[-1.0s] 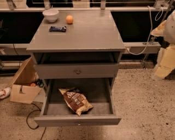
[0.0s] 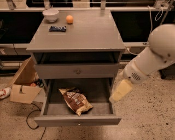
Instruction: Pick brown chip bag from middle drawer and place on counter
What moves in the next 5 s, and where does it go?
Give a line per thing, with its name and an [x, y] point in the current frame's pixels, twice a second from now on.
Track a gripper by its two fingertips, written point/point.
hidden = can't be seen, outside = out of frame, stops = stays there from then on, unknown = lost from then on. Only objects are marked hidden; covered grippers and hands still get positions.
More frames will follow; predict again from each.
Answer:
brown chip bag: [76, 101] [76, 101] [76, 101] [76, 101] [76, 101] [76, 101] [76, 101] [76, 101] [75, 101] [74, 101] [81, 98]
robot gripper with yellow fingers: [112, 102]/[110, 97] [103, 104]/[102, 100] [94, 106]/[94, 103] [86, 106]/[86, 103] [77, 103]/[78, 101] [73, 100]/[74, 98] [70, 99]/[71, 97] [68, 102]/[70, 99] [68, 103]/[69, 100] [72, 99]/[73, 96] [82, 95]/[83, 92]

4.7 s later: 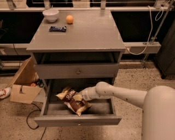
brown chip bag: [74, 101] [84, 96] [94, 91] [101, 85] [100, 75] [98, 61] [93, 36] [92, 29] [92, 27] stops
robot gripper with yellow fingers: [73, 98]/[75, 95] [86, 94]/[87, 91] [99, 91]/[100, 86] [107, 85]/[109, 80] [106, 76]/[108, 71] [104, 61]/[107, 56] [99, 36]/[102, 30] [96, 26]/[99, 21] [94, 22]/[97, 19] stops

